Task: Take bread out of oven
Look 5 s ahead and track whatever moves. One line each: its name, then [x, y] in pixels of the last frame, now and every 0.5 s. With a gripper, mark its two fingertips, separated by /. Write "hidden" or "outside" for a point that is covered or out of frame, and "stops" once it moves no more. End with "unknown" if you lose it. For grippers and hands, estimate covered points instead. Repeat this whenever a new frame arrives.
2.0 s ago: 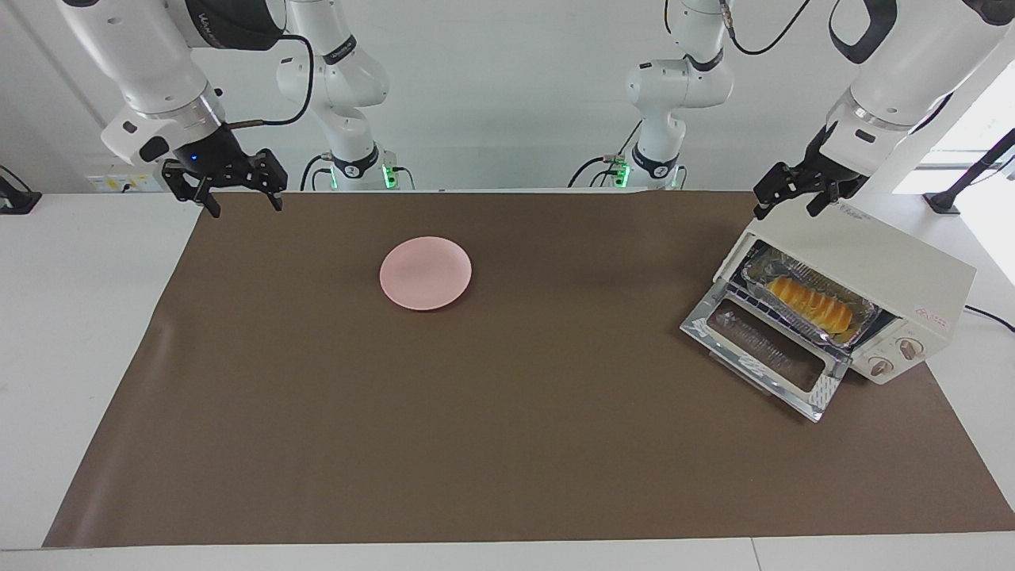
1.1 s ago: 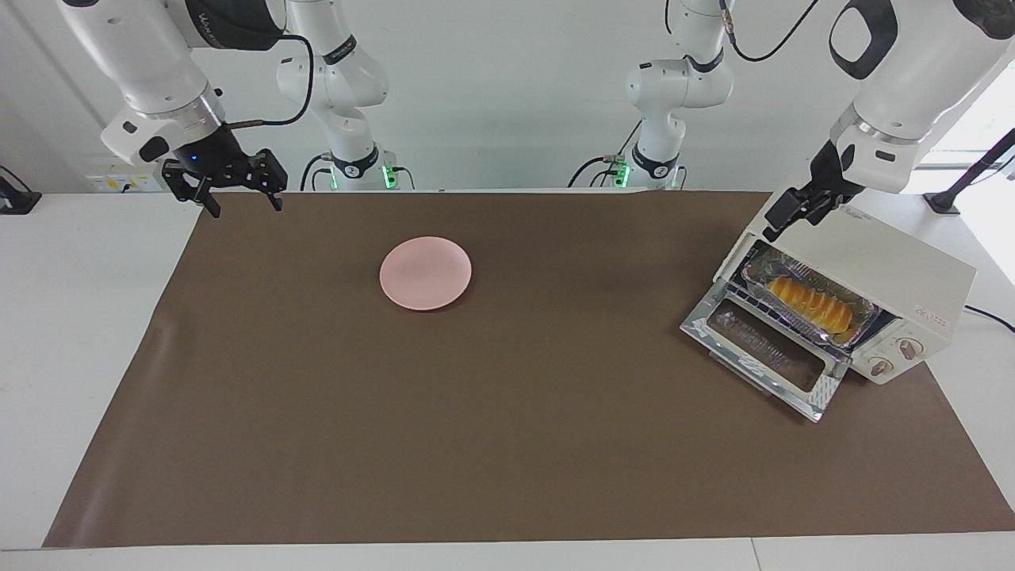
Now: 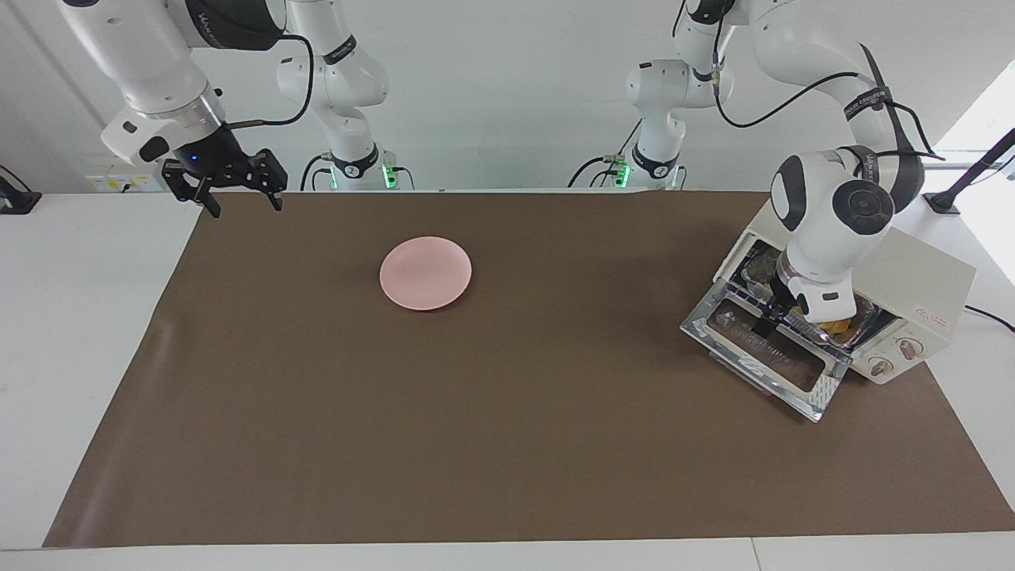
foil tray: [810, 300] [810, 300] [807, 317] [741, 332] [637, 331] [571, 329] [561, 328] stops
yellow ridged bread loaf: [810, 303] [810, 303] [804, 320] [733, 339] [627, 340] [563, 337] stops
robot's left gripper: [763, 333]/[785, 298] [756, 330]/[775, 300] [761, 315]/[761, 314] [689, 331]/[689, 330] [581, 310]/[581, 310] [532, 311]/[532, 310] [545, 312]/[577, 307] [723, 271]/[768, 256] [771, 233]/[814, 219] [765, 242]/[805, 230] [764, 243]/[805, 230]
robot's right gripper: [219, 213]/[277, 207] [219, 213]/[277, 207] [219, 213]/[277, 207] [219, 213]/[276, 207] [221, 211]/[278, 205] [220, 211]/[277, 205] [221, 211]/[278, 205] [248, 210]/[304, 205] [366, 226]/[418, 227] [456, 269]/[502, 275] [494, 305]/[536, 313]

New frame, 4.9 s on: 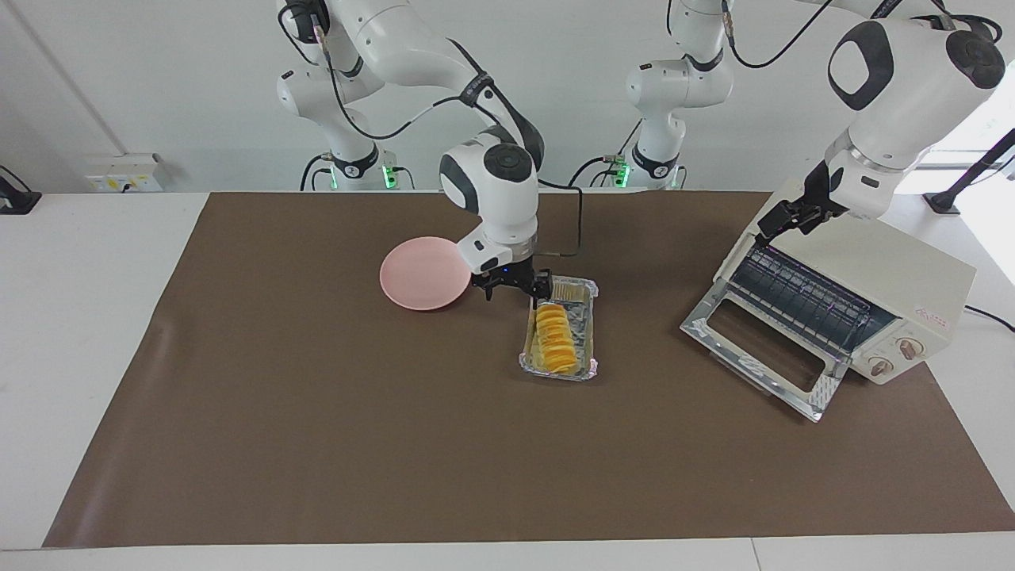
foil tray: [560, 328] [560, 328] [557, 330] [555, 331] [521, 333] [441, 354] [399, 372] stops
yellow ridged bread loaf: [555, 338] [555, 338] [554, 339] [549, 341] [515, 344] [438, 366] [399, 383] stops
robot's right gripper: [491, 299]/[533, 307] [495, 327]/[536, 336] [509, 335]/[527, 339] [523, 338]/[523, 338] [492, 337]/[492, 338] [404, 364]/[404, 364] [359, 392]/[360, 392] [353, 392]/[368, 391] [340, 377]/[387, 373] [361, 372]/[408, 373] [368, 381]/[411, 385]

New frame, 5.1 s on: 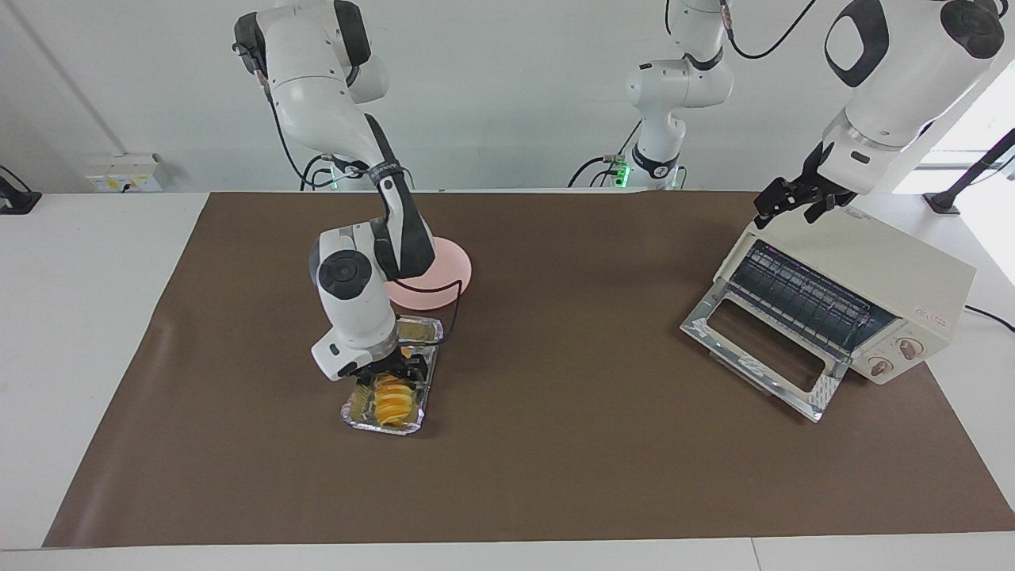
yellow ridged bread loaf: [395, 385] [392, 387] [389, 384] [391, 345] [422, 269] stops
robot's right gripper: [369, 383]/[411, 386] [385, 388]/[396, 389] [384, 385]/[392, 386] [385, 342]/[394, 343] [419, 260]/[427, 261] [427, 265]/[434, 266] [425, 271]/[435, 271] [413, 267]/[446, 269] [355, 261]/[404, 262] [264, 226]/[321, 219] [228, 202]/[286, 198]

